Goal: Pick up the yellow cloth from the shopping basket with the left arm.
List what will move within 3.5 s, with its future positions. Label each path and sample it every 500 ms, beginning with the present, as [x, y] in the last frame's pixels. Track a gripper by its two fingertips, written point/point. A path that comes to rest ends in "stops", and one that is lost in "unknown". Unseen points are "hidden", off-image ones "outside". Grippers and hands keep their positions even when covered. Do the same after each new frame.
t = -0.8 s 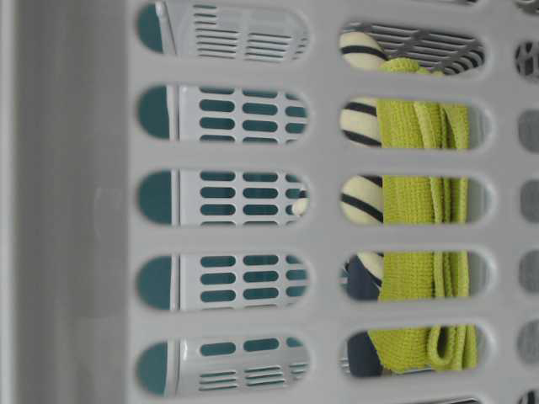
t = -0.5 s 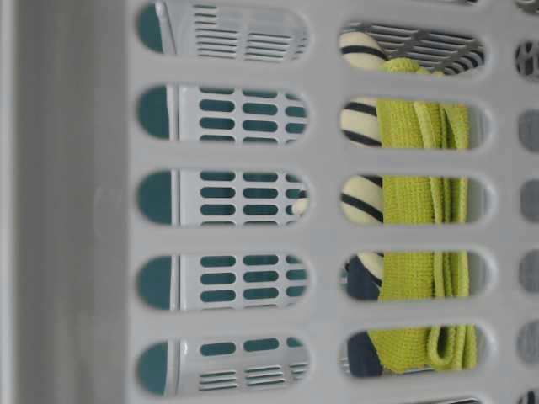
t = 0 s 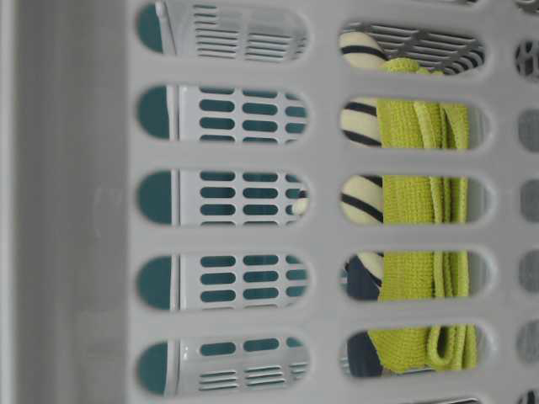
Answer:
yellow cloth: [424, 219] [424, 219] [424, 219] [428, 218] [316, 219] [234, 221] hidden hidden
black robot gripper: outside outside [337, 226]/[371, 220] [447, 218]/[446, 234] [348, 217]/[340, 238] [254, 219]/[248, 237] outside outside

